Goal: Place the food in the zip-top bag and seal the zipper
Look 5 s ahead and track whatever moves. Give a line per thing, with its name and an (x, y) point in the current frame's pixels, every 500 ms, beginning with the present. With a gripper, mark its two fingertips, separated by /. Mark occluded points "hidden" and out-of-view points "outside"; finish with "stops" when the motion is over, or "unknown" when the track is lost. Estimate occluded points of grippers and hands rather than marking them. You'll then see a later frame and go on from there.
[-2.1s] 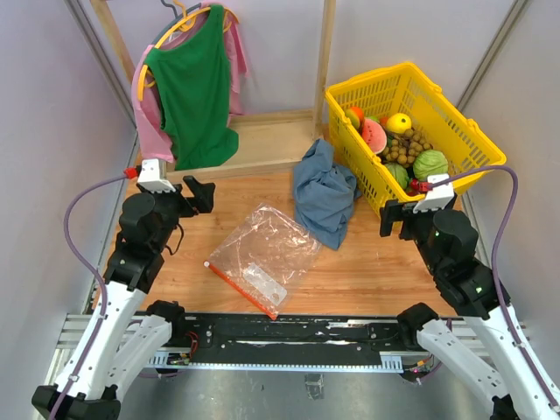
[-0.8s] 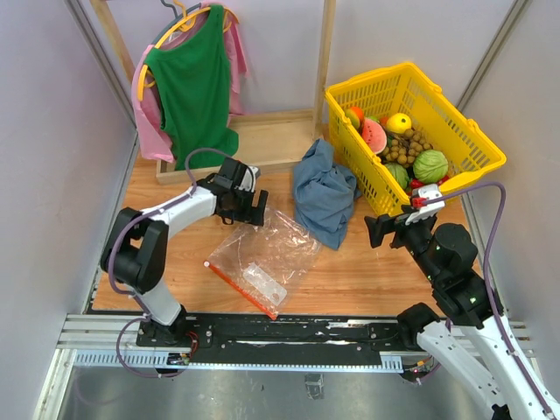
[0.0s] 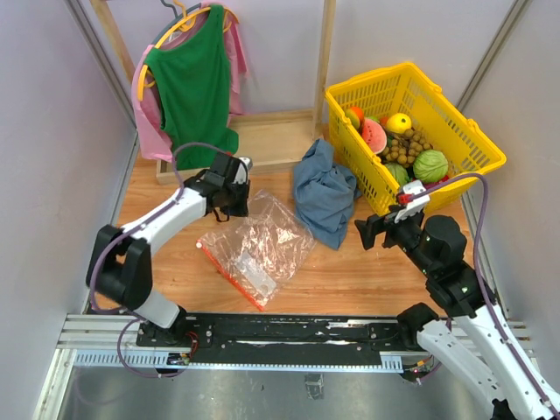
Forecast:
clear zip-top bag with orange zipper: (257, 248) (258, 228) (260, 216) (257, 212) (252, 214) (250, 214) (253, 212) (249, 214) (245, 222) stops
robot's left gripper: (248, 214)/(248, 214) (237, 195)/(237, 195) (236, 193)/(236, 193) (230, 197)/(230, 197) (218, 201)/(218, 201) (223, 206)/(223, 206) (226, 208)/(226, 208) (221, 216)/(225, 200) (213, 205)/(227, 186) (238, 224)/(264, 222) (245, 241)/(264, 252)
robot's right gripper: (355, 220)/(387, 206) (334, 227)/(359, 206) (304, 247)/(320, 215) (282, 263)/(292, 229) (259, 273)/(265, 239) (248, 262)/(259, 233) (253, 245)/(262, 230) (263, 233)/(264, 232) (280, 230)/(288, 219) (302, 231)/(324, 210) (318, 230)/(346, 210)

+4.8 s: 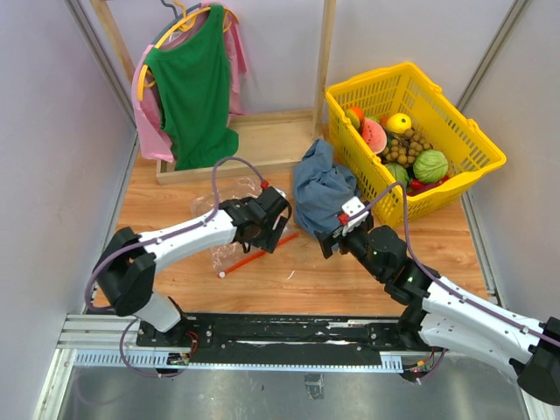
clear zip-top bag with orange zipper: (242, 226) (240, 224) (236, 221) (235, 220) (245, 220) (255, 222) (271, 219) (281, 215) (292, 206) (284, 219) (281, 221)
robot's left gripper: (246, 235)/(268, 245) (245, 244)/(259, 256) (244, 238)/(253, 245) (249, 237)/(252, 239) (261, 227)/(261, 227) (275, 212)/(275, 212) (285, 202)/(285, 202) (288, 204)/(288, 204) (276, 206)/(276, 206) (267, 205)/(272, 204) (260, 207)/(287, 200)
robot's right gripper: (315, 229)/(343, 209) (319, 229)/(347, 210) (319, 229)/(348, 210) (319, 229)/(347, 210) (320, 229)/(349, 211) (308, 221)/(337, 202) (290, 218)/(316, 202) (300, 211)/(312, 206) (312, 204)/(313, 203) (306, 215)/(307, 215) (299, 217)/(300, 217)

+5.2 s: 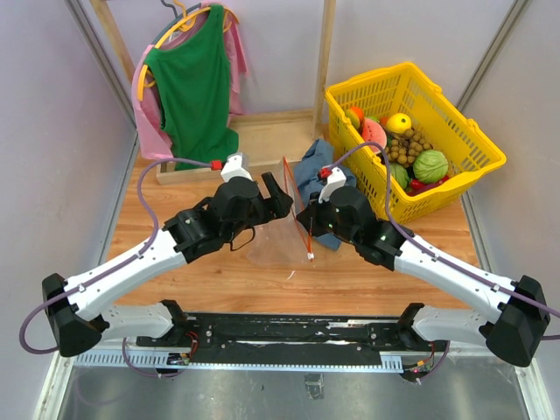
clear zip-top bag with orange zipper: (281, 219) (281, 219) (281, 220) (283, 220) (281, 226) (277, 235) (281, 230) (280, 228) (270, 228) stops
robot's left gripper: (264, 205)/(291, 198) (272, 207)/(292, 200) (276, 213)/(289, 209) (273, 207)/(274, 207) (272, 213)/(272, 213) (279, 222)/(279, 222) (270, 218)/(270, 218) (268, 215)/(268, 215) (269, 210)/(269, 210) stops
robot's right gripper: (298, 216)/(298, 215) (295, 216)/(296, 216) (296, 216)/(296, 216) (317, 212)/(318, 212) (321, 215)/(322, 214) (299, 211)/(304, 209) (318, 211)/(319, 211) (312, 204)/(323, 200) (329, 182)/(353, 173) (389, 156)/(419, 157) (415, 157)/(443, 163)

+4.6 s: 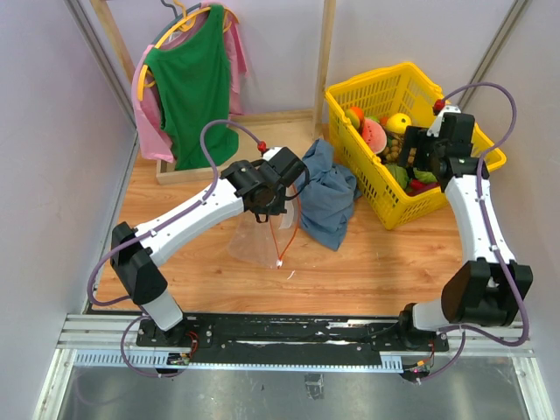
clear zip-top bag with orange zipper: (267, 228) (267, 228) (266, 228) (265, 226) (265, 221) (265, 217) (265, 214) (266, 212) (260, 213) (255, 214) (254, 217)
green cabbage: (431, 165) (429, 164) (430, 161) (433, 154) (412, 146) (356, 157) (308, 174) (288, 185) (286, 193) (287, 202) (284, 212)
robot's left gripper: (272, 209)/(272, 209) (273, 208)/(273, 208) (272, 209)/(272, 209) (270, 207)/(270, 207) (270, 203)/(270, 203) (270, 199)/(270, 199) (267, 196)/(267, 196) (269, 194)/(269, 194) (264, 196)/(264, 196) (271, 195)/(271, 195) (268, 203)/(268, 203)
robot's right gripper: (399, 156)/(429, 160) (415, 158)/(442, 164) (428, 156)/(437, 157) (435, 147)/(438, 148) (419, 144)/(422, 145) (358, 155)/(360, 154) (317, 174)/(318, 173) (297, 182)/(297, 181) (293, 186)/(294, 186) (295, 201)/(296, 200) (286, 208)/(288, 207)

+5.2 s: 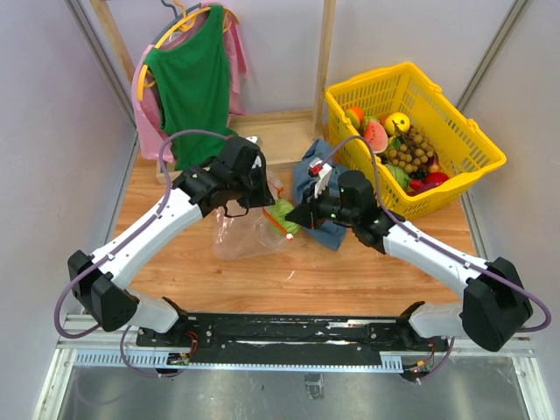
clear zip-top bag with orange zipper: (252, 220) (247, 222) (255, 220) (268, 207) (270, 208) (266, 218) (267, 227) (272, 235) (269, 238) (271, 231) (275, 220)
green cabbage: (282, 218) (279, 226) (277, 227) (286, 218) (288, 218) (285, 227) (289, 236) (287, 250) (269, 252) (264, 248) (272, 241)
robot's left gripper: (274, 202)/(274, 202) (279, 203)/(279, 203) (290, 206)/(290, 206) (283, 214)/(283, 214) (289, 218)/(289, 218) (296, 215)/(296, 215) (295, 215)/(295, 215) (290, 230)/(290, 230) (288, 230)/(288, 230) (285, 226)/(285, 226) (267, 211)/(267, 211)
robot's right gripper: (287, 216)/(289, 214) (282, 225)/(283, 223) (281, 223)/(282, 221) (292, 208)/(293, 207) (293, 209)/(295, 208) (285, 219)/(287, 218) (287, 230)/(294, 221) (286, 233)/(299, 217) (300, 233)/(319, 221) (300, 244)/(304, 242) (298, 216)/(299, 215)

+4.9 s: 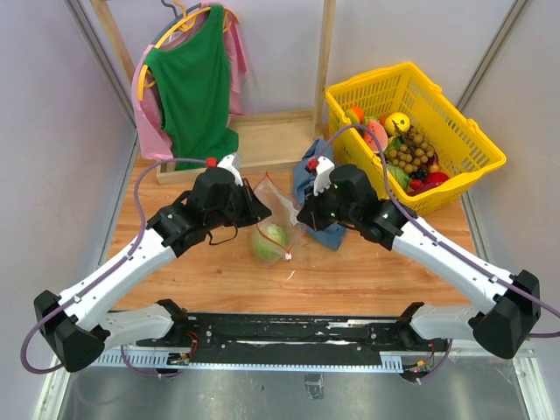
clear zip-top bag with orange zipper: (276, 220) (273, 221) (271, 224) (268, 224) (263, 222) stops
green cabbage: (270, 241) (273, 239) (271, 240) (265, 240) (255, 240) stops
dark purple-red vegetable: (435, 181) (435, 181) (435, 181) (435, 181) (435, 181) hidden (434, 182) (425, 185) (419, 187) (421, 183) (418, 176)
robot's left gripper: (270, 211)/(270, 211) (244, 219)/(246, 218) (238, 220)/(242, 219) (237, 216)/(237, 216) (241, 208)/(241, 208) (245, 205)/(245, 205) (248, 203)/(248, 203) (248, 204)/(248, 204) (250, 205)/(250, 205) stops
robot's right gripper: (298, 217)/(298, 217) (300, 215)/(301, 214) (298, 211)/(299, 211) (302, 206)/(303, 206) (325, 180)/(345, 170) (383, 165)/(409, 162) (409, 175)/(436, 178) (402, 190)/(425, 196) (410, 185)/(423, 188) (415, 170)/(428, 174) (401, 151)/(416, 152)

